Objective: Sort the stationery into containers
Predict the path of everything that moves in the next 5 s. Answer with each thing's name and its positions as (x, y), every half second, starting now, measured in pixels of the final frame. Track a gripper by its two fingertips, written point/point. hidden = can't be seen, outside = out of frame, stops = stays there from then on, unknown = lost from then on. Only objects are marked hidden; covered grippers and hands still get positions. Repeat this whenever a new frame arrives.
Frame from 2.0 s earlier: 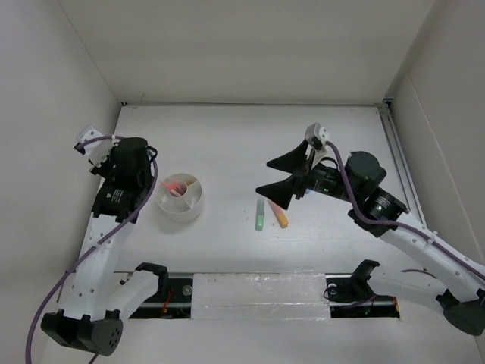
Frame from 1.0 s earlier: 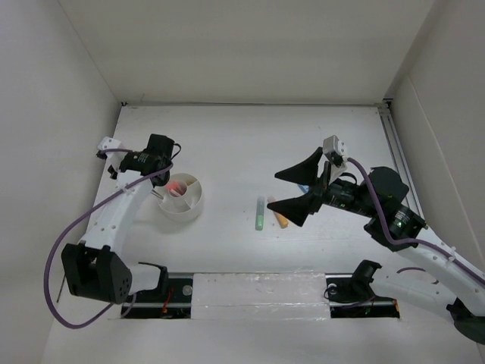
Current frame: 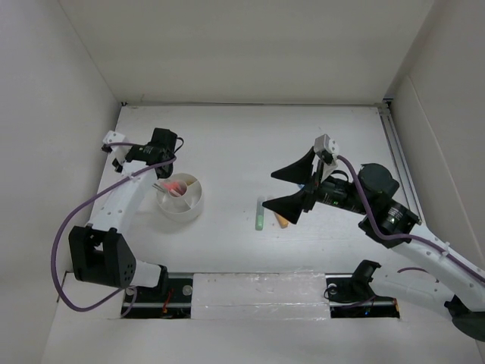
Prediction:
black-handled scissors: (149, 180) (151, 183) (151, 187) (154, 189) (155, 190) stops
robot's left gripper: (123, 176)/(124, 175) (128, 177)/(129, 177) (130, 183)/(130, 182) (136, 181)/(136, 181) (139, 182)/(139, 181) (141, 189)/(143, 187) (134, 191)/(144, 178) (117, 180)/(135, 152) (127, 167)/(154, 149) (143, 175)/(170, 163) (142, 175)/(169, 162)
robot's right gripper: (263, 202)/(271, 174) (263, 202)/(271, 174) (264, 203)/(272, 176) (263, 204)/(271, 177) (263, 205)/(271, 177) (263, 205)/(271, 177) (261, 204)/(269, 177) (250, 187)/(270, 173) (267, 181)/(292, 177) (293, 171)/(318, 173) (292, 177)/(315, 178)

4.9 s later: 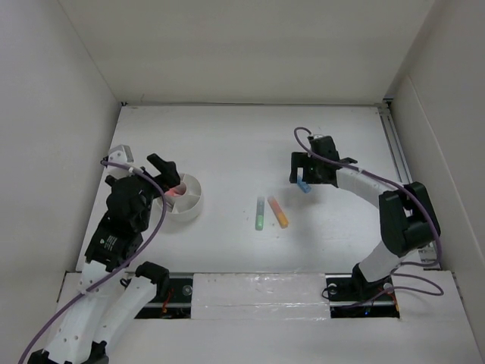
small blue correction tape: (302, 184) (302, 184) (302, 184) (302, 184) (302, 184) (302, 184) (301, 184) (293, 178) (249, 160) (207, 154) (192, 166)
robot's left gripper: (144, 174)/(172, 162) (117, 180)/(133, 152) (132, 177)/(150, 152) (131, 154)/(150, 127) (137, 156)/(160, 134) (143, 153)/(168, 133) (142, 153)/(168, 133) (139, 156)/(166, 136) (147, 156)/(174, 138) (130, 162)/(153, 137) (99, 192)/(117, 161)
robot's right gripper: (291, 179)/(314, 180) (305, 133)/(329, 135) (303, 136)/(329, 134) (297, 158)/(321, 156) (297, 180)/(319, 177) (295, 188)/(316, 185) (295, 187)/(304, 185) (292, 184)/(298, 183) (254, 140)/(260, 138) (203, 158)/(208, 155) (187, 173)/(191, 170)

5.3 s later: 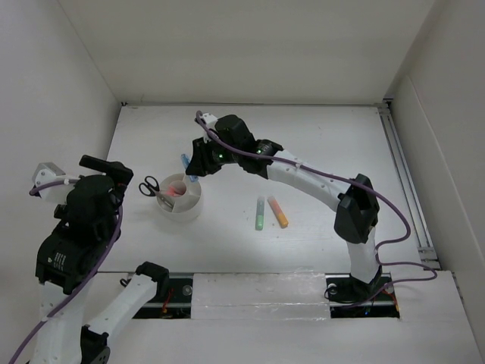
small blue correction tape: (189, 168) (189, 167) (190, 167) (190, 168) (191, 173) (188, 174) (189, 175) (189, 176) (189, 179) (190, 183) (192, 186)
robot's left gripper: (101, 193)/(119, 162) (100, 198)/(118, 167) (102, 197)/(122, 167) (115, 197)/(136, 170) (113, 196)/(135, 170) (113, 196)/(135, 169) (114, 195)/(137, 169) stops
robot's right gripper: (186, 172)/(191, 169) (187, 172)/(192, 169) (188, 170)/(193, 167) (188, 171)/(193, 168) (189, 177)/(194, 174) (187, 177)/(192, 174) (187, 179)/(191, 176) (187, 179)/(191, 176) (188, 183)/(193, 180) (188, 184)/(193, 181) (186, 183)/(193, 177)

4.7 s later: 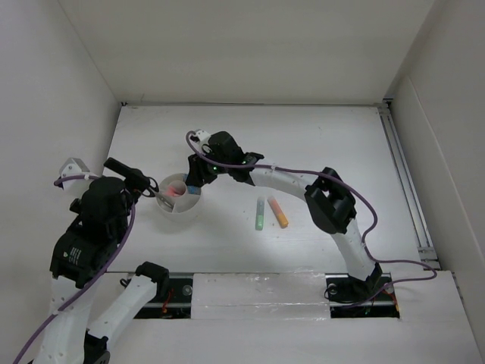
orange highlighter: (278, 212) (278, 212) (278, 212) (278, 212) (279, 211) (281, 209) (279, 191) (249, 170) (238, 159) (231, 159) (229, 161)
robot's left gripper: (115, 195)/(139, 170) (116, 195)/(139, 170) (115, 195)/(139, 170) (127, 189)/(152, 168) (145, 181)/(172, 165) (145, 174)/(173, 159) (171, 161)/(198, 150) (214, 146)/(234, 138) (215, 145)/(234, 136) (217, 145)/(235, 137) (226, 142)/(228, 141)
robot's right gripper: (186, 183)/(193, 178) (187, 182)/(195, 176) (223, 161)/(246, 153) (265, 201)/(289, 196) (276, 218)/(295, 213) (279, 219)/(287, 217) (279, 201)/(286, 200) (247, 173)/(254, 172) (237, 165)/(243, 163) (229, 168)/(235, 165) (228, 170)/(233, 167)

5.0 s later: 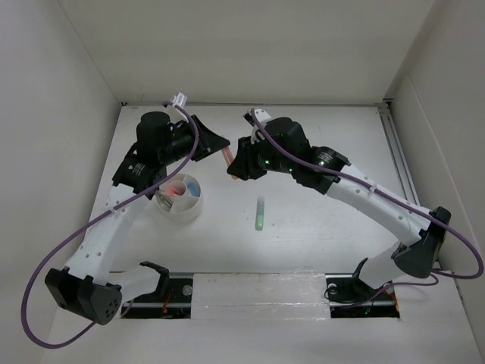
orange highlighter: (229, 161) (200, 161) (188, 177) (186, 186) (177, 187) (177, 192) (178, 191) (180, 191) (182, 192) stops
robot's left gripper: (226, 142)/(228, 141) (193, 145)/(195, 144) (171, 166)/(174, 165) (183, 170)/(185, 170) (173, 171)/(175, 171) (167, 178)/(169, 178) (168, 179)/(170, 178) (170, 179)/(172, 179) (176, 181)/(178, 181) stops
robot's right gripper: (228, 170)/(233, 167) (233, 176)/(255, 166) (254, 187)/(276, 179) (248, 183)/(267, 173) (249, 213)/(265, 200) (257, 218)/(272, 203) (256, 223)/(270, 206) (256, 227)/(268, 209) (258, 230)/(270, 211) (262, 231)/(273, 212) (263, 232)/(274, 212)

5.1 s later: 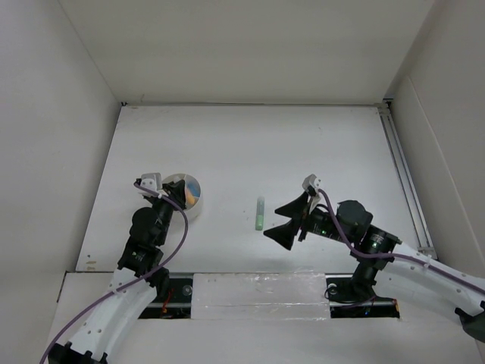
orange highlighter: (183, 193) (184, 193) (186, 193) (186, 196) (183, 205) (180, 209) stops
green highlighter: (260, 213) (260, 213) (260, 213) (260, 213) (260, 213) (260, 213) (259, 213) (257, 214) (261, 222) (254, 213) (241, 204)
robot's left gripper: (179, 180)/(181, 180) (180, 181)/(182, 181) (181, 182)/(183, 181) (181, 183)/(185, 183) (175, 182)/(185, 181) (151, 181)/(173, 171) (144, 184)/(159, 175) (156, 185)/(175, 171) (160, 183)/(180, 170) (196, 178)/(216, 176) (215, 178)/(231, 181)
robot's right gripper: (263, 232)/(274, 212) (266, 234)/(276, 213) (268, 235)/(277, 213) (268, 235)/(277, 213) (265, 232)/(276, 213) (255, 213)/(278, 207) (253, 213)/(273, 211) (249, 214)/(256, 213) (251, 218)/(257, 218) (250, 210)/(256, 208) (237, 201)/(243, 198)

